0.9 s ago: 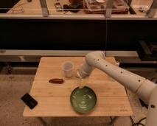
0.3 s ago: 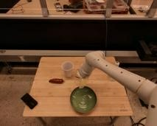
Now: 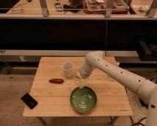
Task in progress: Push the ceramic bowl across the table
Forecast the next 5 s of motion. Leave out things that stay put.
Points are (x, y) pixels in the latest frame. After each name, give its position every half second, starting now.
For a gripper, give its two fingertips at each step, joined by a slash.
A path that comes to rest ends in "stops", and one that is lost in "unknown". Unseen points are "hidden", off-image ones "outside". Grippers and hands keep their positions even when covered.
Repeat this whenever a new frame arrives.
green ceramic bowl: (83, 100) (83, 100) (83, 100) (83, 100) (83, 100) (83, 100) (83, 100) (82, 99) (81, 99) (75, 97) (69, 98)
robot's right gripper: (76, 73)/(80, 88) (76, 73)/(80, 88) (76, 73)/(80, 88) (78, 74)/(83, 89) (87, 85)/(93, 102) (98, 91)/(102, 110) (100, 95)/(103, 113) (97, 93)/(100, 110) (90, 89)/(94, 106) (83, 87)/(87, 103) (77, 88)/(81, 104)

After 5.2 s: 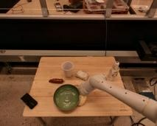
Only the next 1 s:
green ceramic bowl: (66, 98) (59, 98) (51, 98)
robot's right gripper: (75, 87)/(78, 103) (66, 86)/(70, 102) (59, 87)/(64, 102)

